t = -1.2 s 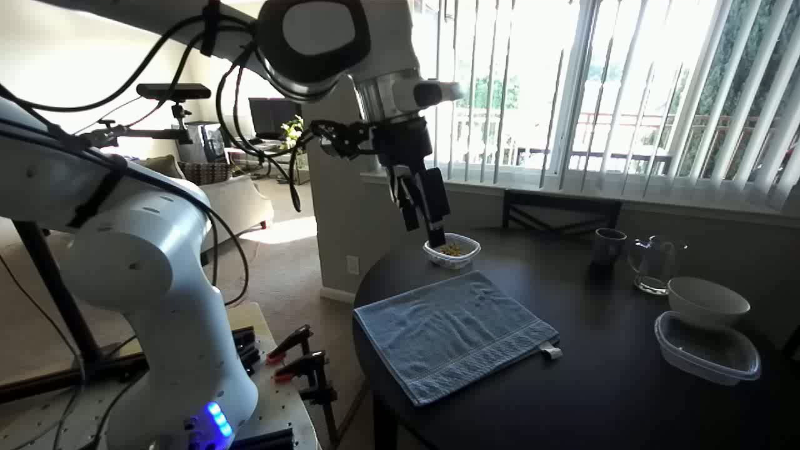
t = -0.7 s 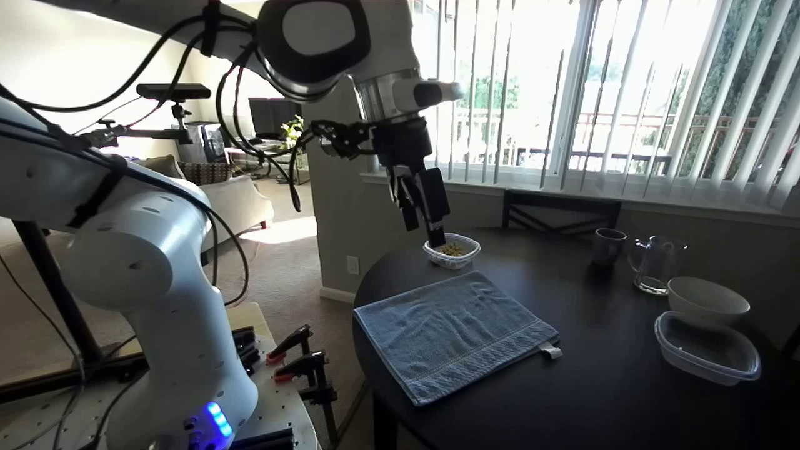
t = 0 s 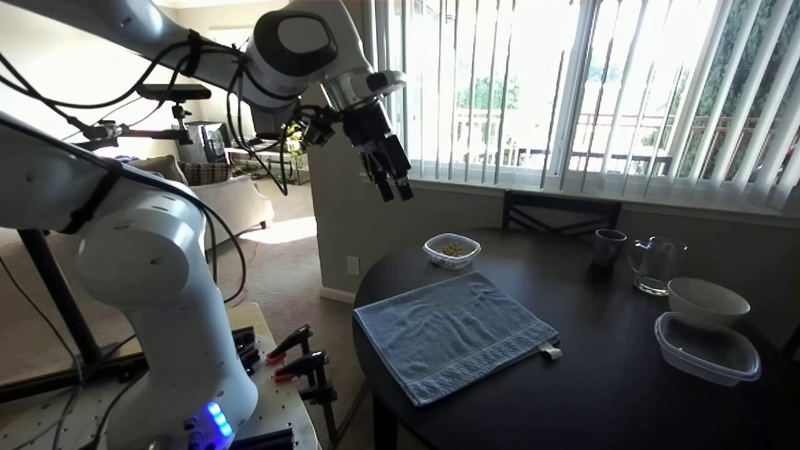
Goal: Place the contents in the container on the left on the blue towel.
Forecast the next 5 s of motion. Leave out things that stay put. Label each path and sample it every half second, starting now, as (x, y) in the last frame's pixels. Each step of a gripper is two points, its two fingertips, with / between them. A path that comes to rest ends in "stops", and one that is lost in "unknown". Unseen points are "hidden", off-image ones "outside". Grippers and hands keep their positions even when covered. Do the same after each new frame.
black robot gripper: (388, 200)/(408, 199) (378, 178)/(400, 174) (401, 196)/(425, 194) (427, 217)/(452, 217) (431, 223)/(455, 225) (441, 226)/(465, 230) (453, 231)/(478, 237) (449, 245)/(476, 251) (447, 252)/(471, 257) (454, 253)/(470, 259) (461, 253)/(468, 257)

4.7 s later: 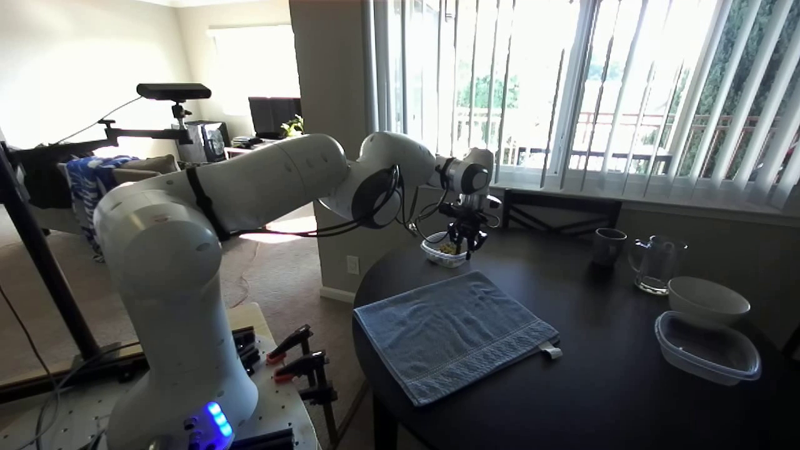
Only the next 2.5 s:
small clear plastic container: (445, 250) (444, 251) (454, 249) (467, 250) (481, 251) (491, 252)
yellow food pieces: (448, 249) (446, 251) (455, 254) (467, 268) (479, 282) (489, 294)
black robot gripper: (458, 254)/(468, 259) (464, 252)/(468, 254) (470, 241)/(474, 243) (478, 233)/(482, 234) (487, 224)/(491, 226) (494, 217)/(498, 220)

